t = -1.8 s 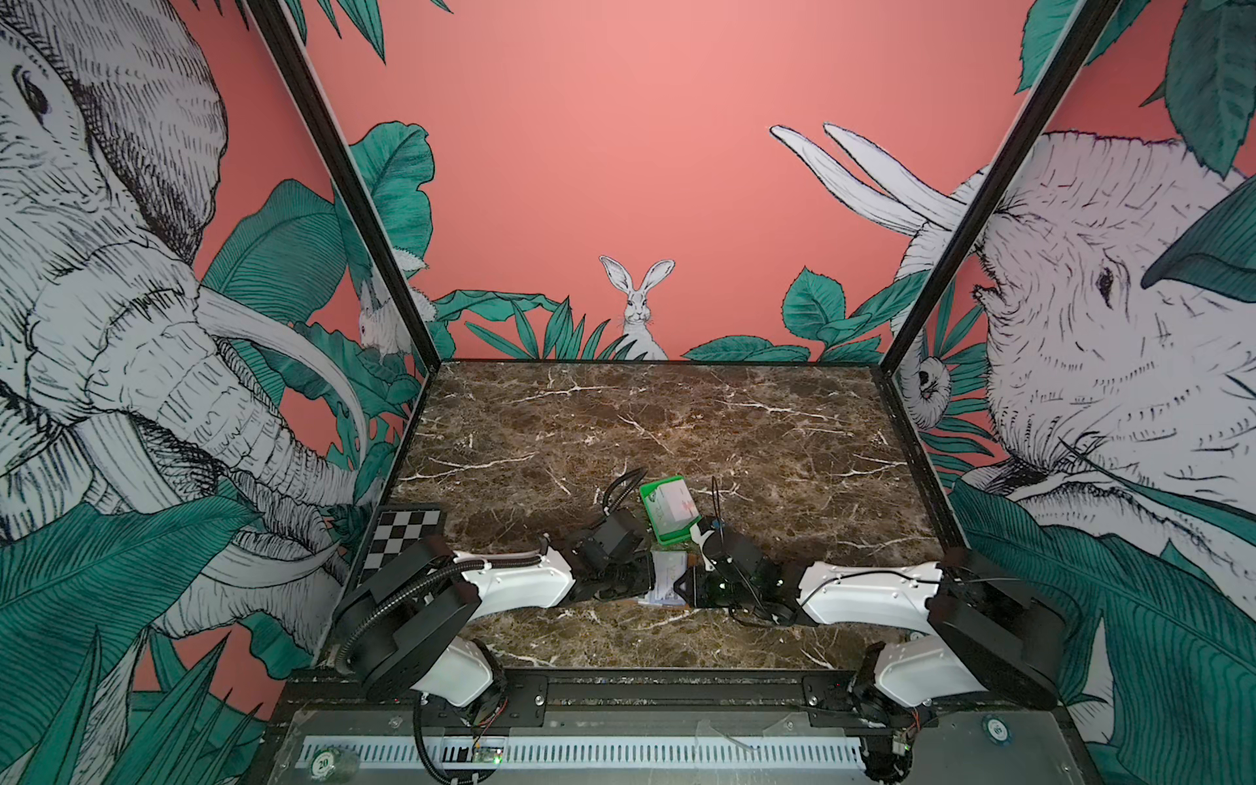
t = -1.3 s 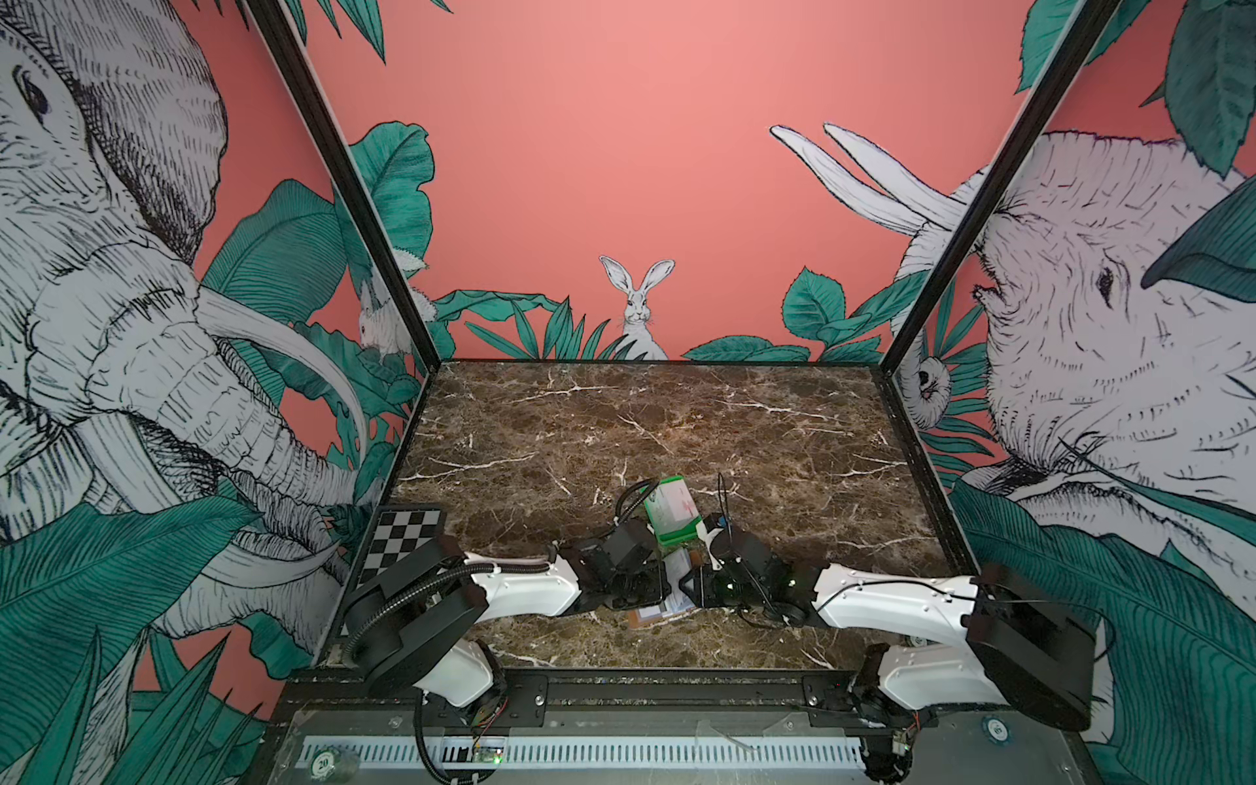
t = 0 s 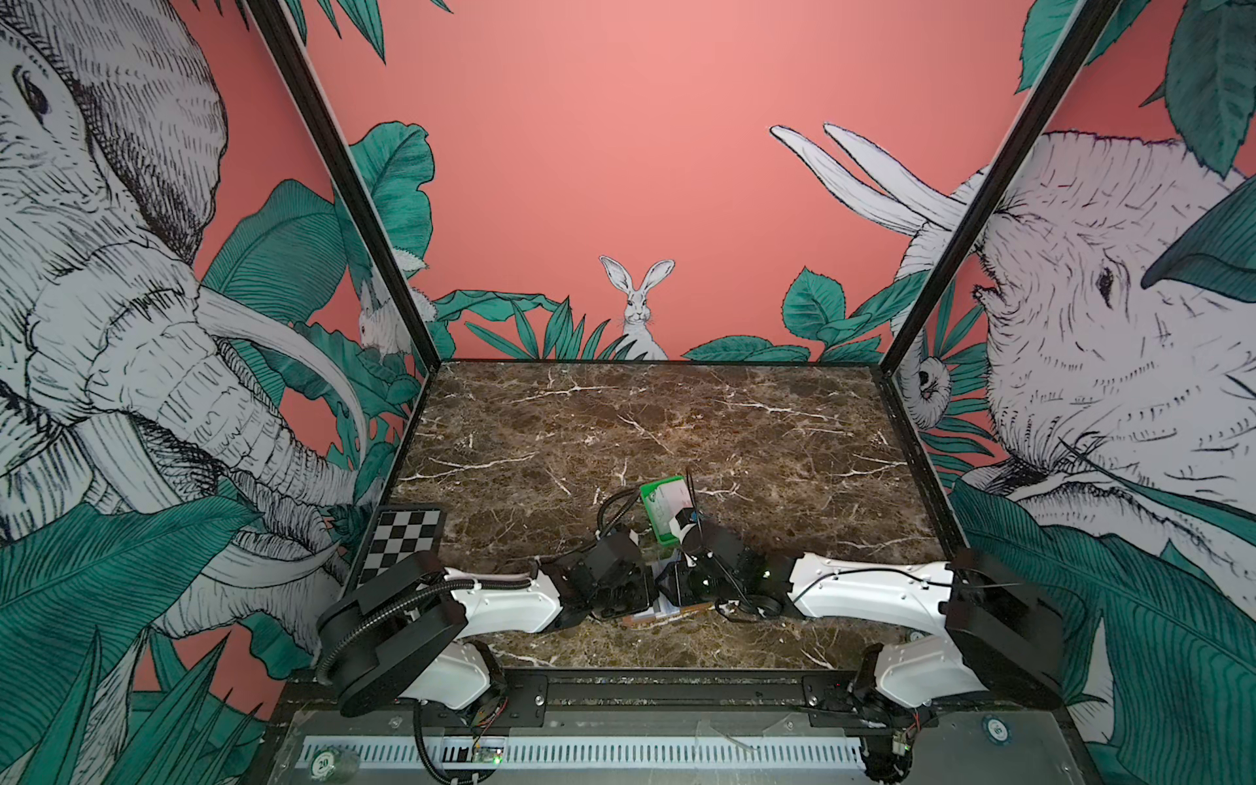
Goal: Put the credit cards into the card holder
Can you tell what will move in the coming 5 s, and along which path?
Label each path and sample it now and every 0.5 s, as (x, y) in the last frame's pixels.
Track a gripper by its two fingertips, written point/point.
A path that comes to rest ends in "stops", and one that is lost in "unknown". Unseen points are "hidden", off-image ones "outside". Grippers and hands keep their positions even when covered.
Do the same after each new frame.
robot's right gripper: (656, 585)/(670, 583) (649, 586)/(664, 583) (644, 590)/(661, 586) (650, 587)/(670, 582) (652, 588)/(680, 581) (669, 593)/(707, 584) (670, 590)/(700, 581) (686, 586)/(705, 582) (685, 583)/(704, 579) (678, 580)/(697, 577) (674, 583)/(691, 581)

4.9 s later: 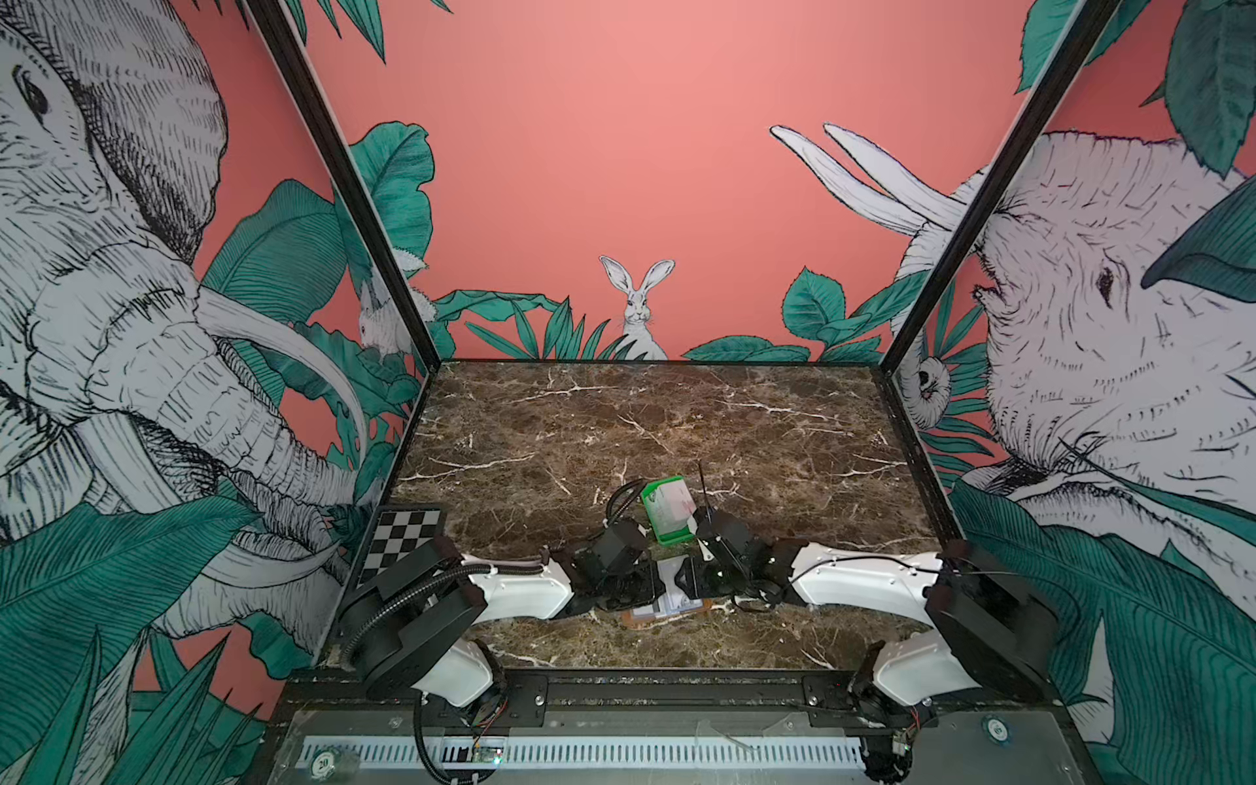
robot's left gripper: (662, 590)/(664, 589) (662, 590)/(664, 589) (648, 591)/(649, 590) (641, 592)/(643, 591) (641, 591)/(643, 590) (643, 591)/(644, 590) (643, 591)/(644, 590) (637, 590)/(638, 589) (620, 579)/(625, 578) (645, 538)/(651, 537) (657, 511)/(664, 510)
robot's right gripper: (674, 583)/(692, 581) (670, 582)/(686, 579) (655, 584)/(673, 580) (637, 593)/(661, 585) (647, 594)/(677, 584) (639, 600)/(670, 590) (652, 599)/(684, 590) (685, 592)/(720, 584) (708, 578)/(741, 570) (688, 535)/(727, 528) (668, 515)/(703, 511)

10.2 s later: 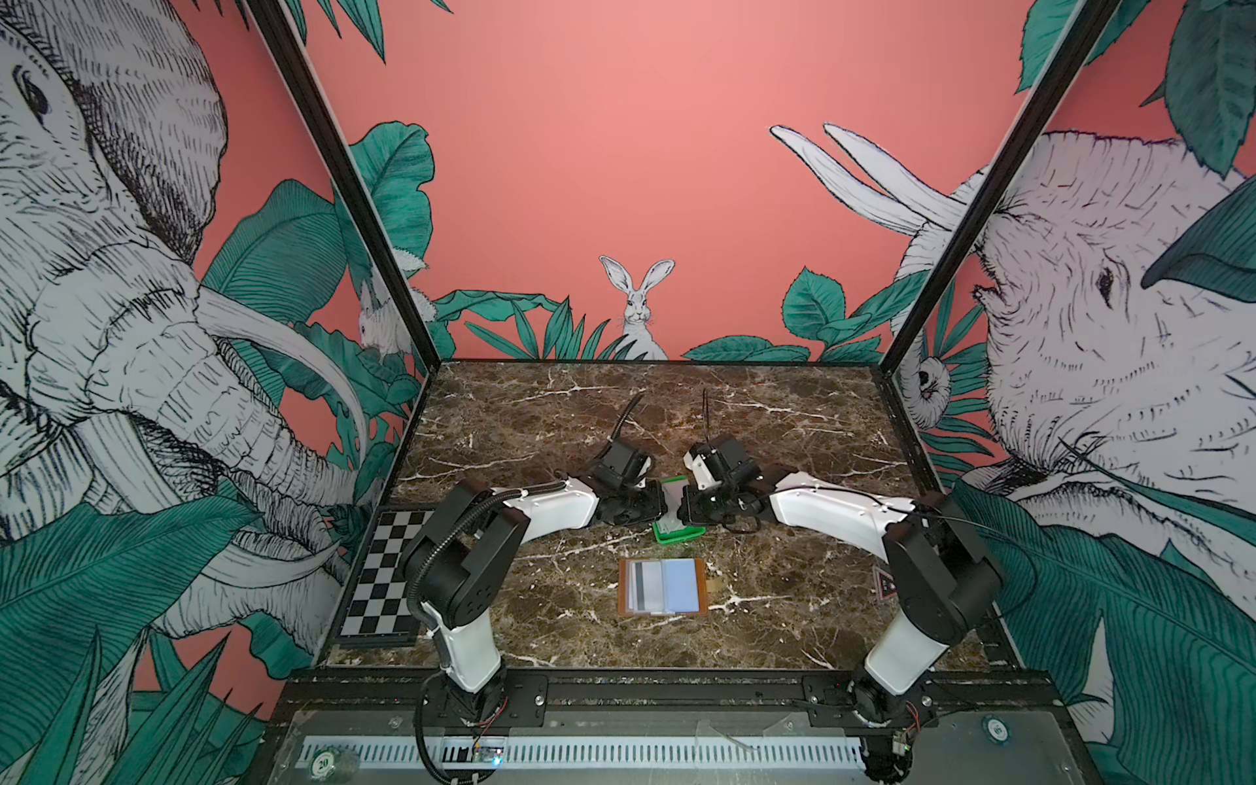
pale pink credit card: (673, 504) (677, 502) (685, 497) (689, 484) (689, 474) (691, 475) (689, 478) (688, 481) (673, 506) (659, 550) (651, 570)
robot's left gripper: (663, 511)/(667, 510) (658, 504)/(664, 503) (663, 508)/(669, 506) (671, 499)/(677, 495) (673, 495)/(679, 492) (677, 493)/(683, 488) (680, 484)/(684, 481) (682, 480)/(682, 480) (669, 501)/(669, 501) (652, 556)/(652, 556) (643, 571)/(643, 571)
robot's right gripper: (676, 516)/(677, 516) (691, 510)/(692, 510) (705, 511)/(706, 511) (705, 493)/(706, 494) (710, 491)/(711, 492) (704, 493)/(705, 493) (700, 498)/(701, 499) (700, 501)/(701, 502) (703, 536)/(711, 539) (695, 576)/(704, 577) (699, 585)/(705, 585)

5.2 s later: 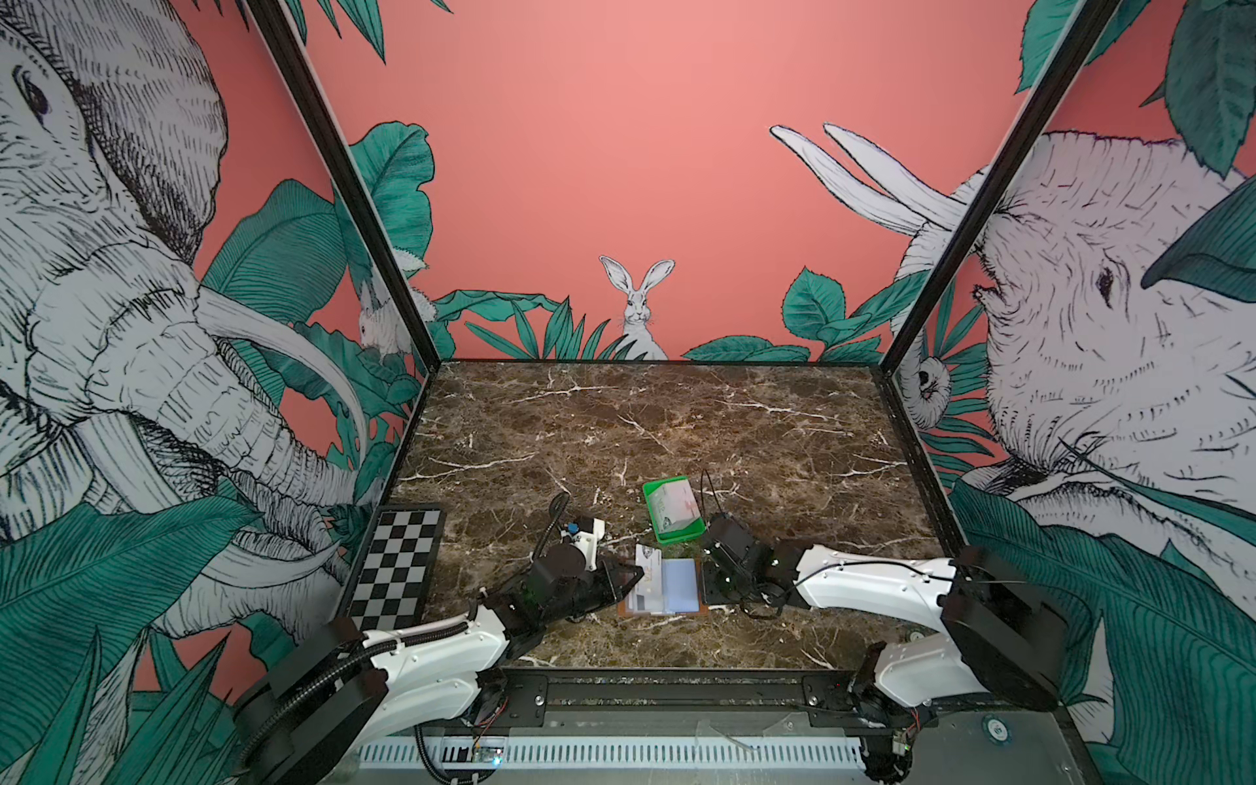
pale pink credit card: (648, 571) (648, 578) (650, 583) (650, 585) (653, 587) (655, 587) (659, 587) (663, 585) (669, 585) stops
robot's left gripper: (642, 572)/(642, 572) (643, 576)/(643, 576) (644, 583)/(644, 583) (643, 581)/(643, 581) (647, 584)/(647, 584) (650, 584)/(650, 584) (654, 588)/(656, 586) (649, 593)/(659, 588) (649, 590)/(663, 584) (658, 589)/(672, 585) (661, 588)/(676, 585)

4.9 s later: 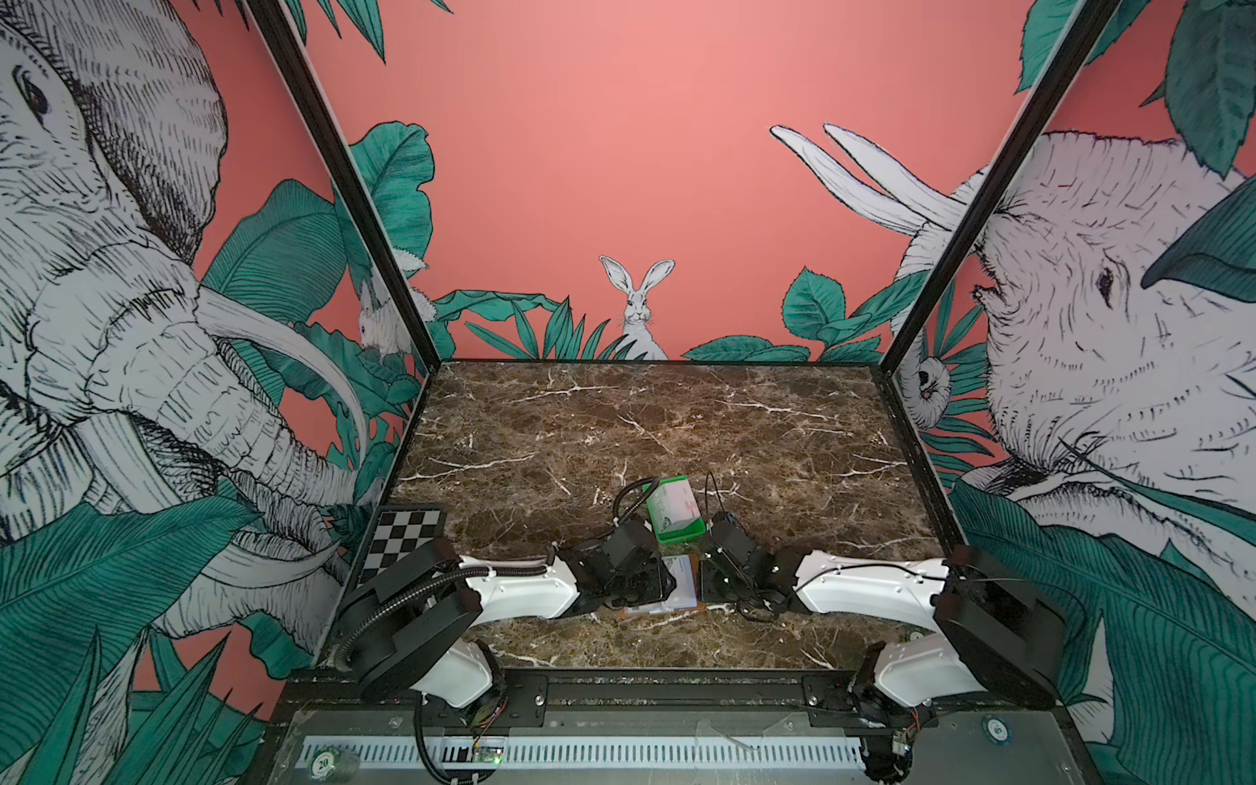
robot's left gripper: (661, 588)/(675, 585) (657, 586)/(672, 584) (655, 581)/(671, 579) (660, 579)/(674, 579) (660, 580)/(674, 580) (661, 582)/(666, 581) (666, 583)/(669, 583) (666, 585)/(667, 585) (668, 585)/(669, 585) (663, 579)/(665, 579) (645, 581)/(648, 580)
robot's right gripper: (698, 585)/(702, 585) (699, 583)/(702, 583) (699, 583)/(702, 583) (699, 583)/(702, 584) (699, 583)/(702, 583) (705, 588)/(711, 588) (701, 587)/(708, 587) (692, 588)/(701, 588) (688, 587)/(696, 588) (676, 578)/(686, 577) (662, 579)/(673, 577)

